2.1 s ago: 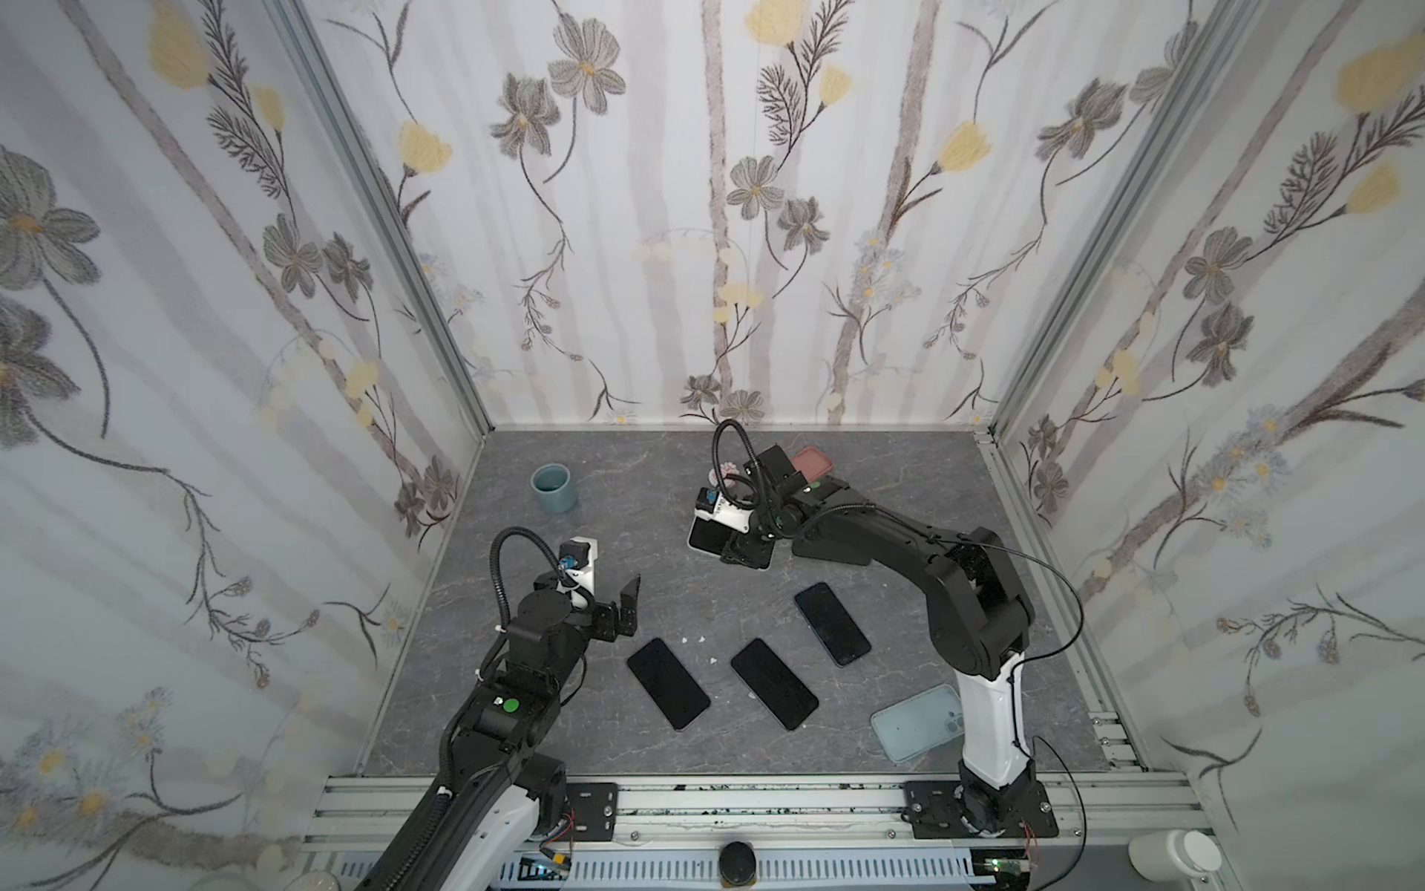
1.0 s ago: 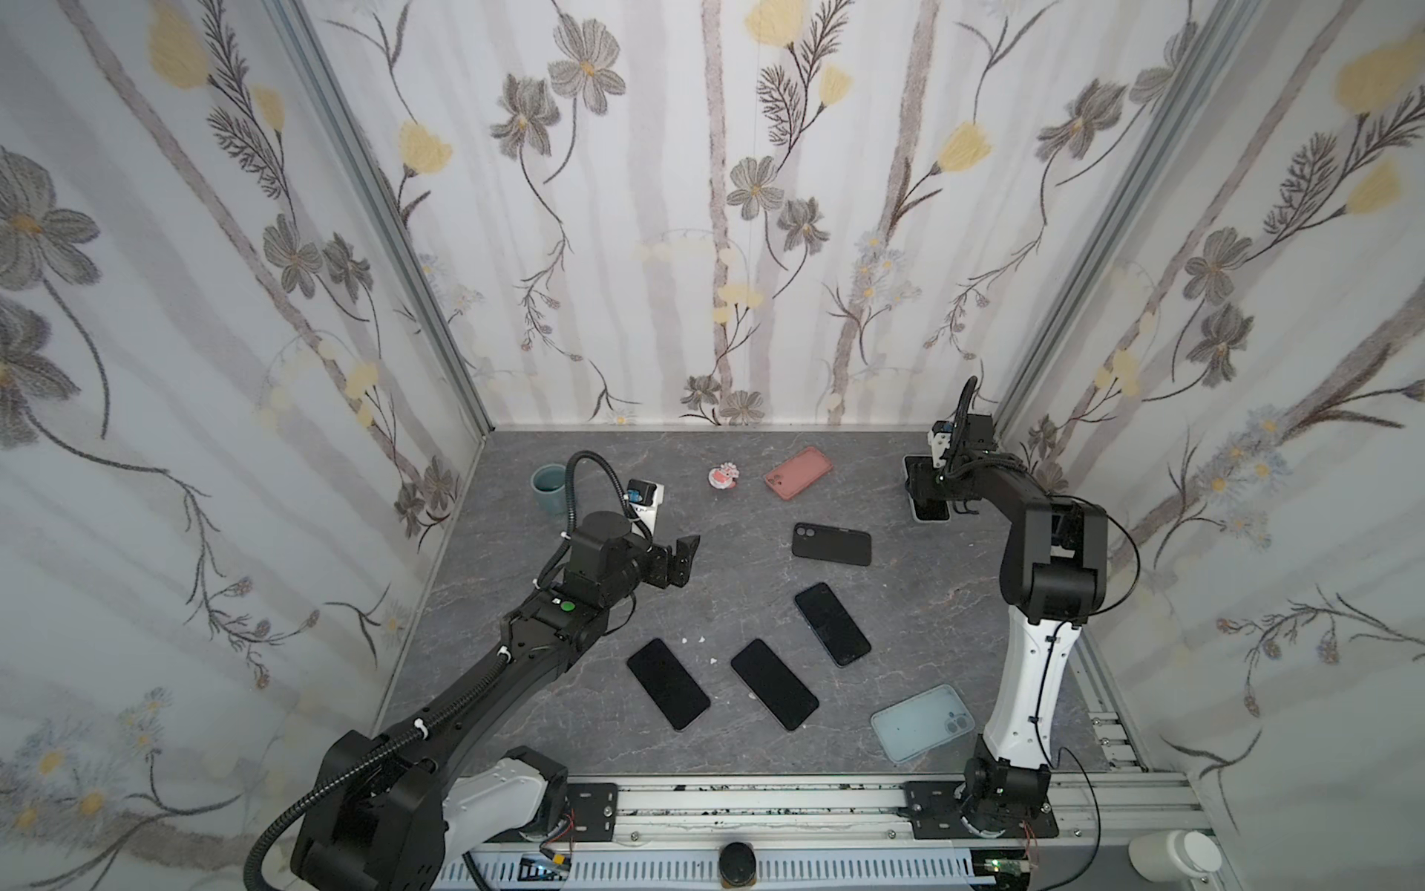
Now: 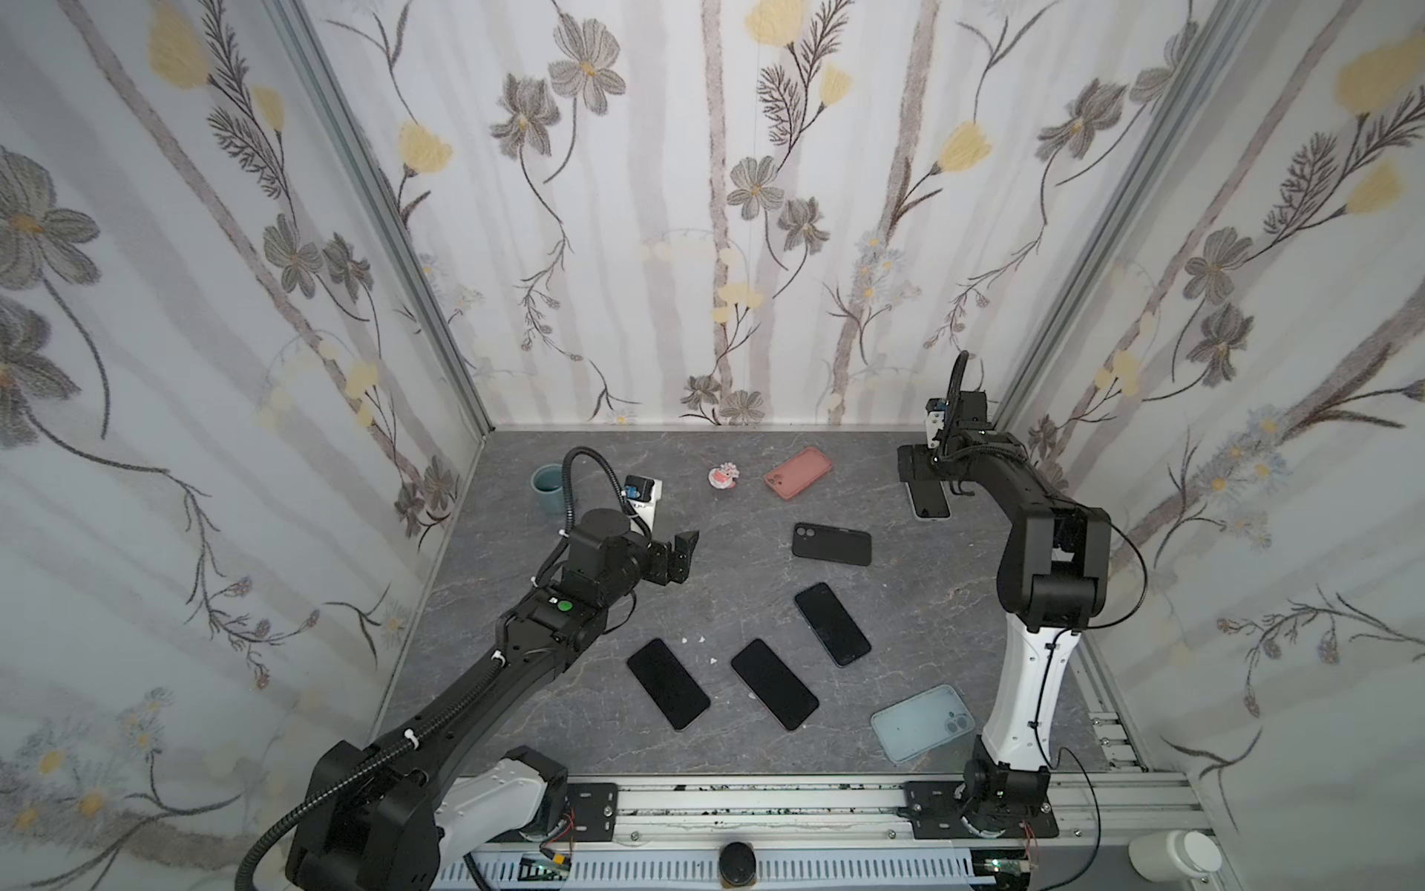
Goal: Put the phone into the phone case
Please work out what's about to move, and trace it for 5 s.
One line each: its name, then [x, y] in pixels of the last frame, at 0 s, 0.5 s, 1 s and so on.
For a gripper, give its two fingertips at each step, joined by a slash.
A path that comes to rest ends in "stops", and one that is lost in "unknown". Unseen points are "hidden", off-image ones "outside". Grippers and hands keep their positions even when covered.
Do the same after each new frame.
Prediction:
robot's left gripper: [648, 521]/[696, 535] [646, 537]/[694, 554] [688, 529]/[731, 546] [750, 512]/[789, 527] [762, 531]/[798, 544] [764, 523]/[802, 534] [758, 514]/[797, 528] [748, 499]/[789, 515] [745, 503]/[786, 517] [751, 509]/[790, 521] [757, 516]/[795, 526]
robot's right gripper: [901, 466]/[948, 464] [868, 502]/[913, 496] [862, 533]/[905, 533] [853, 588]/[898, 595] [846, 634]/[896, 640] [816, 635]/[865, 630] [812, 637]/[854, 626] [813, 637]/[847, 626] [813, 634]/[847, 624] [817, 622]/[852, 613] [819, 613]/[854, 604]

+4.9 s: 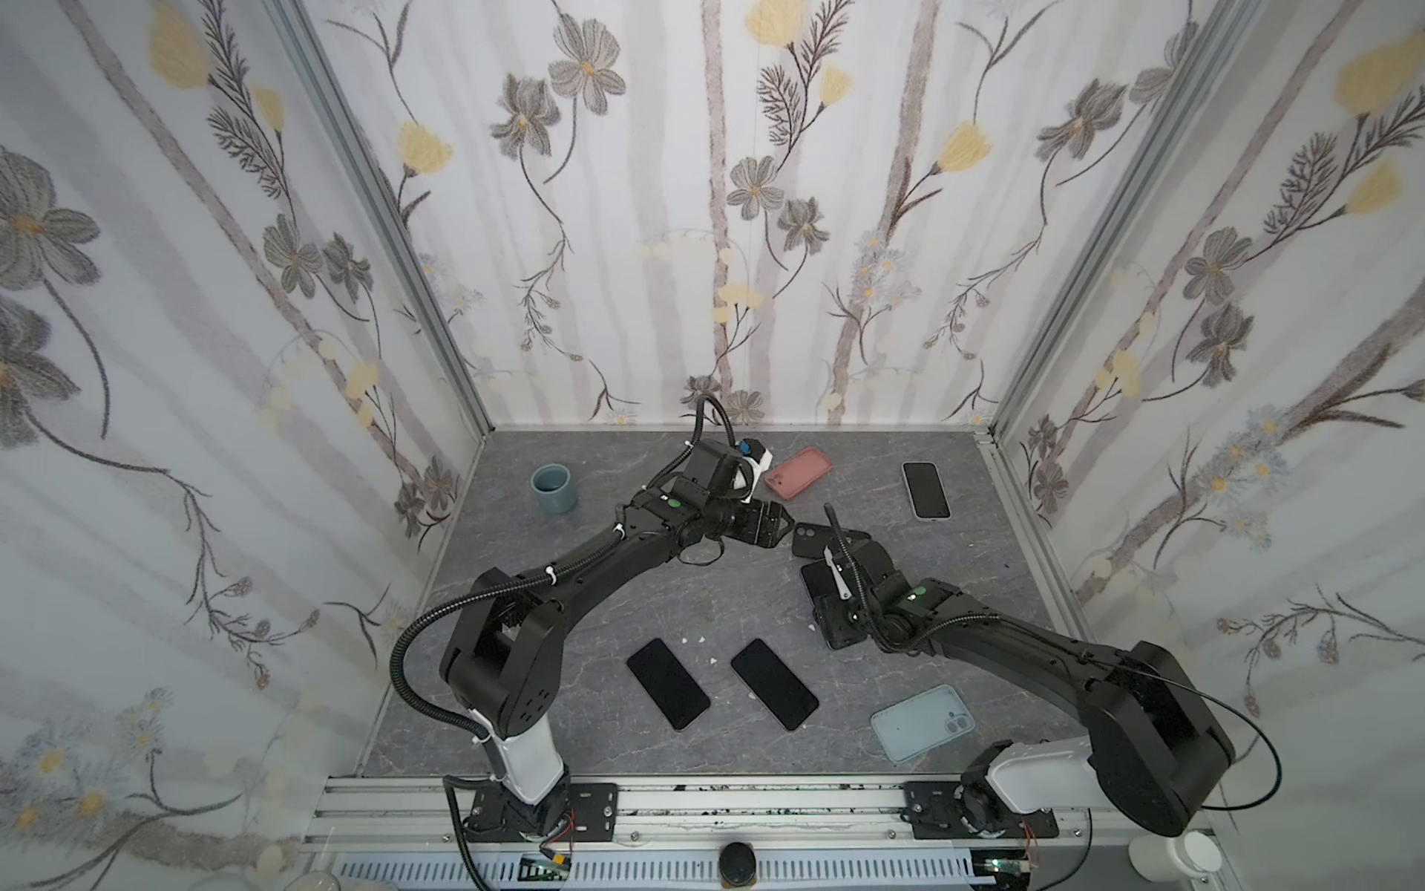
black phone: [833, 604] [836, 591] [832, 582] [827, 576] [818, 563] [792, 509] [750, 438] [743, 411] [742, 421] [792, 419] [865, 418]
robot's left gripper: [756, 514]/[793, 524] [769, 529]/[803, 535] [788, 541]/[809, 544] [803, 542]/[805, 542] [799, 527]/[800, 527] [770, 483]/[772, 483] [699, 420]/[700, 420] [677, 392]/[678, 392] [672, 407]/[672, 407] [631, 414]/[655, 413] [652, 459]/[698, 450]
robot's right gripper: [817, 614]/[852, 605] [823, 606]/[858, 597] [814, 591]/[848, 579] [806, 590]/[839, 576] [802, 575]/[836, 562] [775, 536]/[822, 518] [805, 456]/[833, 453] [795, 428]/[797, 425] [778, 441]/[777, 439] [798, 436]/[798, 435] [888, 430]/[890, 430]

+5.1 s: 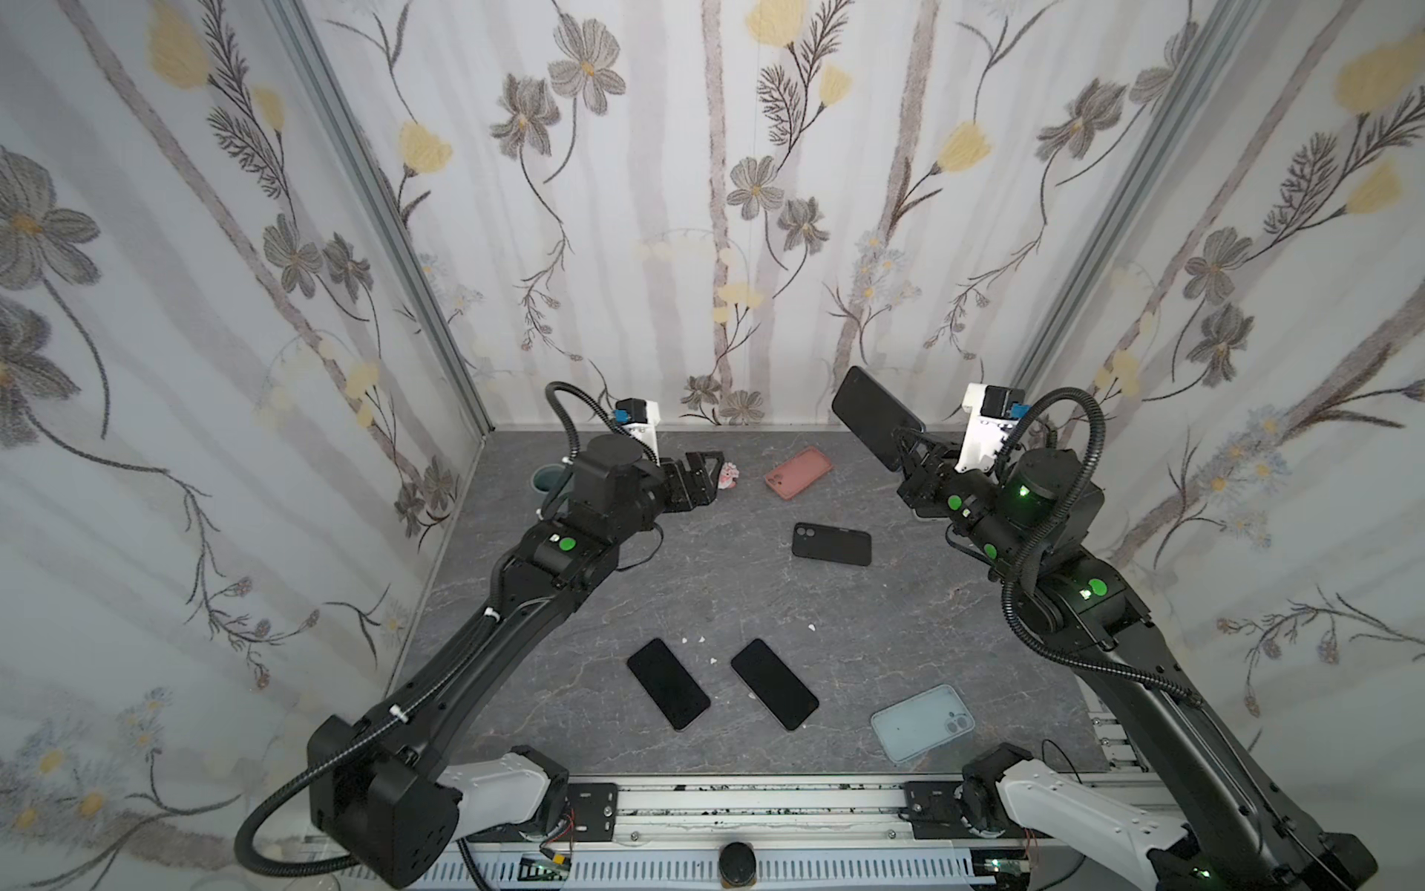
black phone: [882, 419] [898, 446] [905, 466] [908, 477] [901, 479] [854, 494] [833, 527] [823, 561] [820, 570] [817, 575] [806, 575]
black phone case: [830, 544] [830, 544] [830, 544] [830, 544] [809, 565] [789, 584] stops
robot's left gripper: [676, 463]/[722, 457] [781, 493]/[822, 497] [783, 524]/[818, 528] [790, 535]/[800, 537] [774, 550]/[776, 551] [727, 588]/[729, 588] [716, 535]/[738, 535] [718, 514]/[744, 513] [731, 535]/[756, 531] [743, 559]/[767, 551] [745, 563]/[769, 556]
robot's right gripper: [896, 429]/[899, 429] [917, 460]/[920, 459] [922, 471]/[925, 471] [923, 484]/[926, 484] [921, 485]/[924, 485] [868, 496]/[871, 496] [825, 529]/[827, 529] [836, 556]/[838, 557] [836, 568]/[838, 569] [833, 569]/[835, 570] [821, 564]/[823, 566]

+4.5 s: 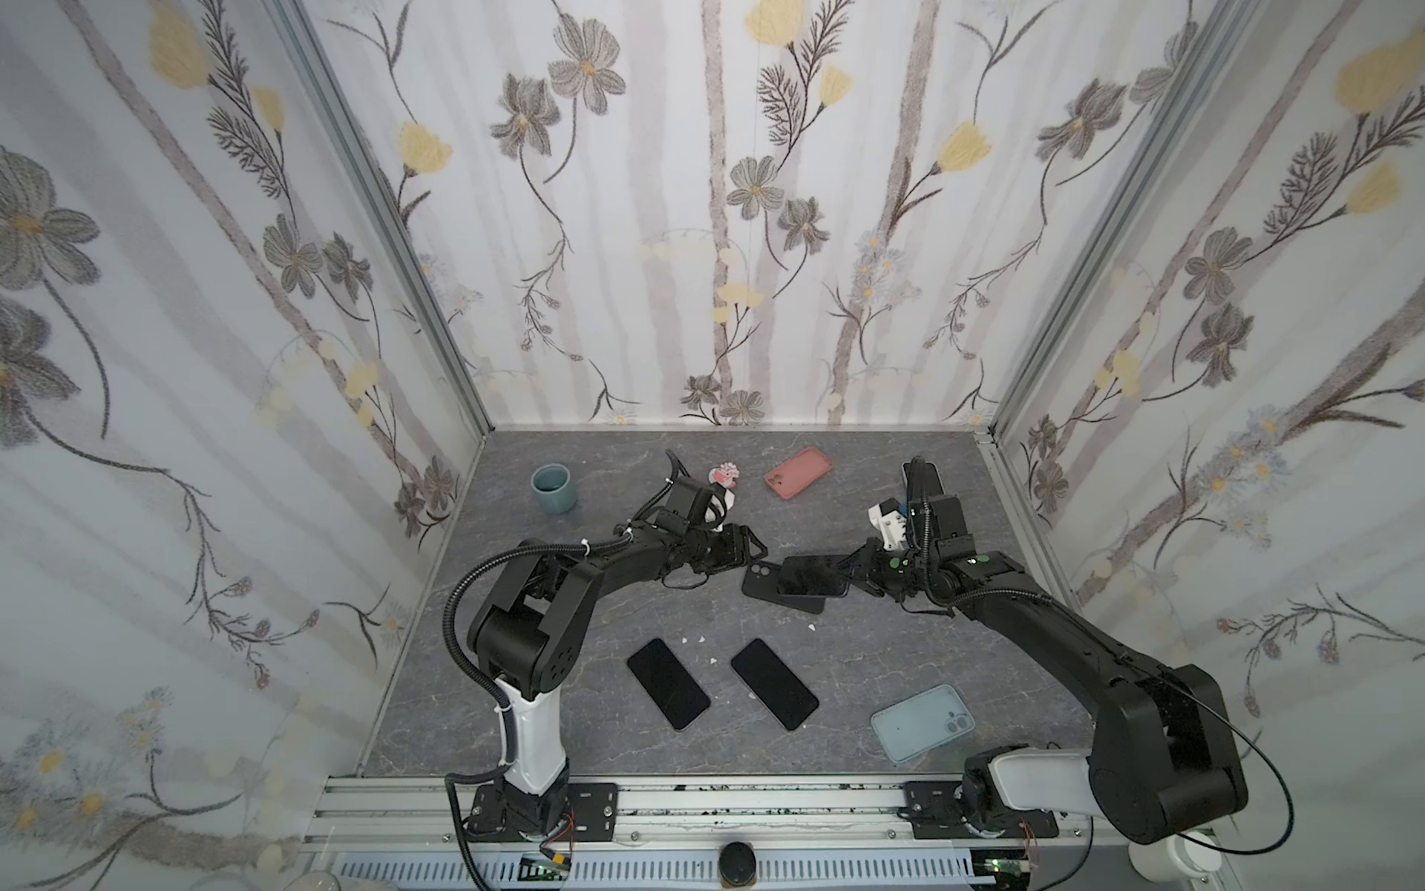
black phone: [817, 575] [806, 575] [795, 575] [786, 577] stops
robot's left gripper: [743, 559]/[767, 551] [745, 563]/[769, 556] [743, 566]/[767, 559] [743, 570]/[766, 563] [746, 581]/[768, 573] [742, 579]/[765, 573] [743, 570]/[766, 565] [740, 565]/[761, 562] [736, 578]/[754, 576] stops
robot's right gripper: [833, 569]/[835, 570] [821, 564]/[823, 566] [809, 569]/[811, 571] [803, 574]/[804, 576] [802, 575]/[804, 577] [802, 578]/[805, 582] [805, 570]/[821, 580] [818, 575]/[834, 583] [816, 596]/[823, 599] stops

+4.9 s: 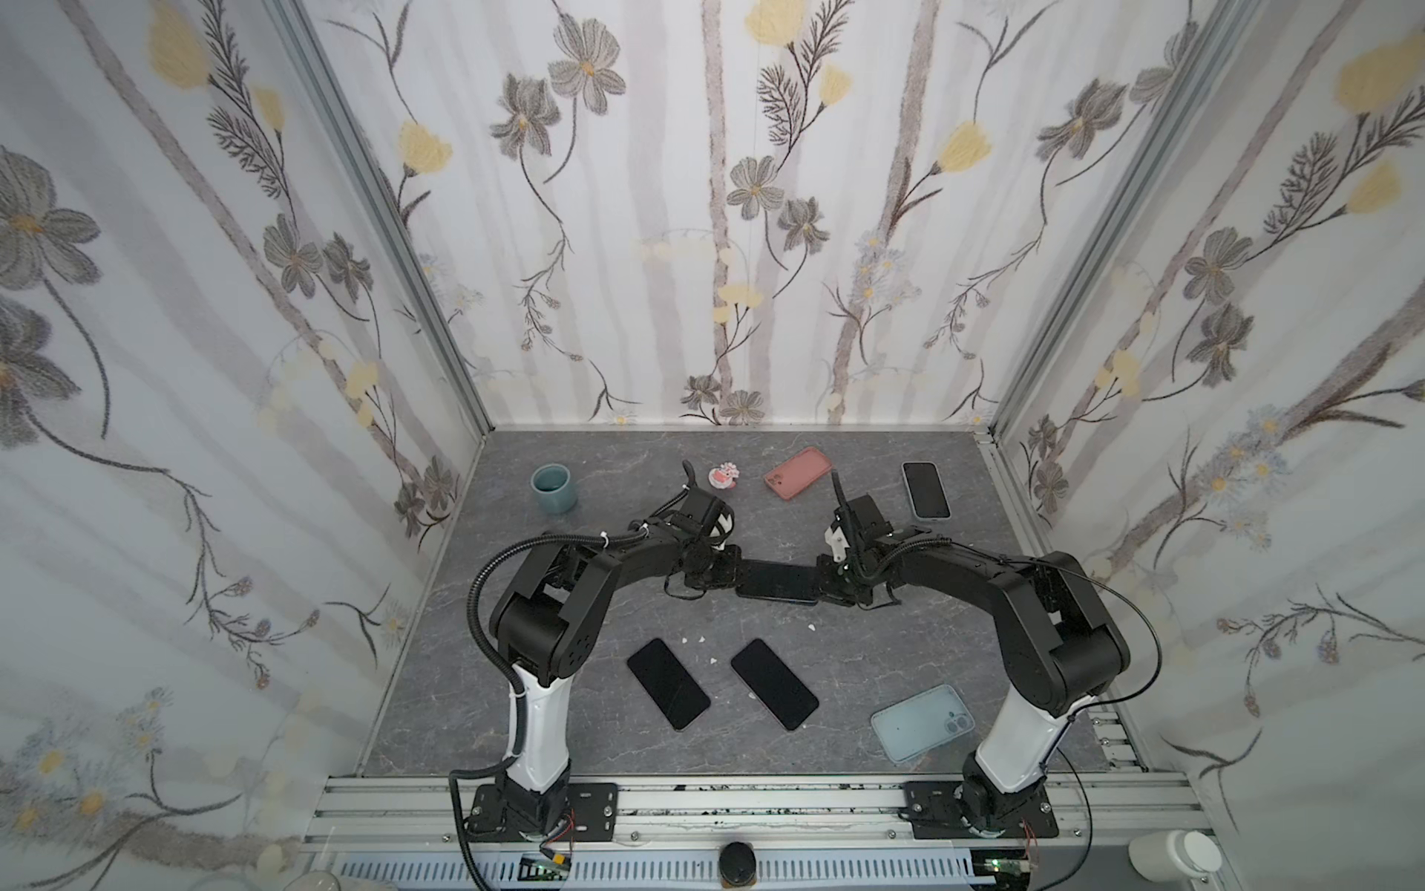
robot's left gripper: [741, 582]/[745, 582] [741, 581]/[745, 580] [741, 581]/[745, 580] [741, 581]/[746, 580] [739, 542]/[750, 541] [737, 555]/[753, 554] [740, 557]/[754, 555] [743, 562]/[757, 560] [743, 564]/[755, 562] [748, 566]/[760, 564] [749, 554]/[761, 553]
robot's right gripper: [810, 596]/[817, 598] [815, 591]/[822, 593] [819, 599]/[822, 600] [818, 598]/[821, 598] [821, 558]/[833, 559] [825, 555]/[833, 556] [818, 570]/[823, 570] [818, 574]/[821, 574] [818, 579]/[822, 579] [818, 582]/[821, 583] [809, 572]/[816, 572]

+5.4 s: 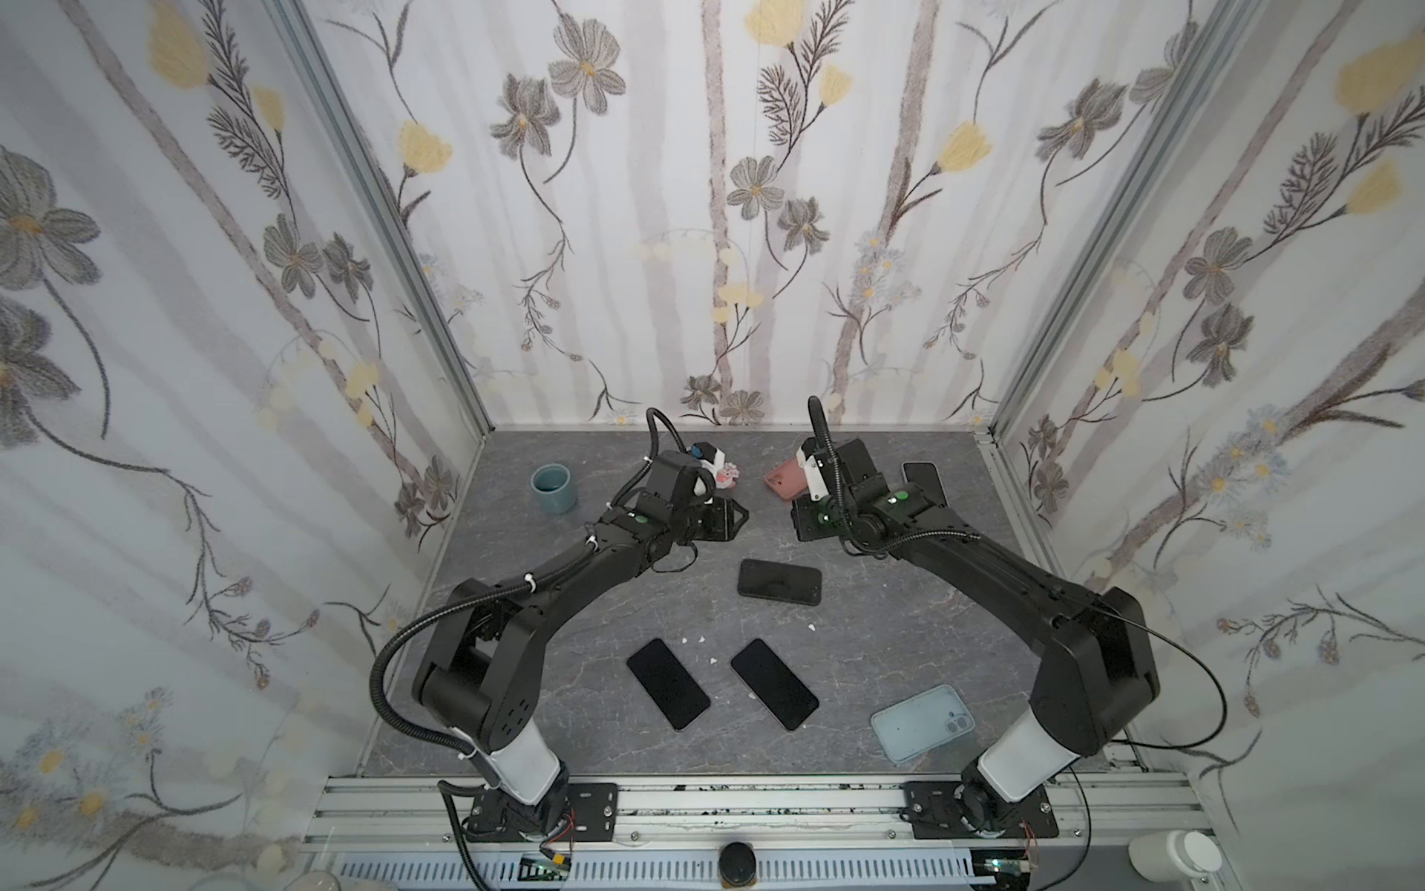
black phone: [779, 581] [779, 581] [779, 581] [779, 581] [779, 581] [779, 581] [784, 576] [827, 552] [858, 522] [865, 512] [865, 508]
black phone case: [779, 584] [779, 584] [779, 584] [779, 584] [779, 584] [779, 584] [784, 579] [827, 554] [858, 524] [865, 513] [865, 509]
robot's left gripper: [732, 515]/[747, 515] [681, 470]/[728, 489] [691, 476]/[735, 531] [699, 489]/[738, 544] [712, 505]/[747, 563] stops
robot's right gripper: [793, 514]/[805, 512] [784, 532]/[828, 493] [779, 583]/[794, 535] [774, 602]/[786, 557] [775, 607]/[786, 565] [774, 605]/[787, 568] [779, 599]/[792, 566] [817, 561]/[844, 543] [849, 529]/[881, 526] [851, 508]/[884, 508] [850, 505]/[887, 505]

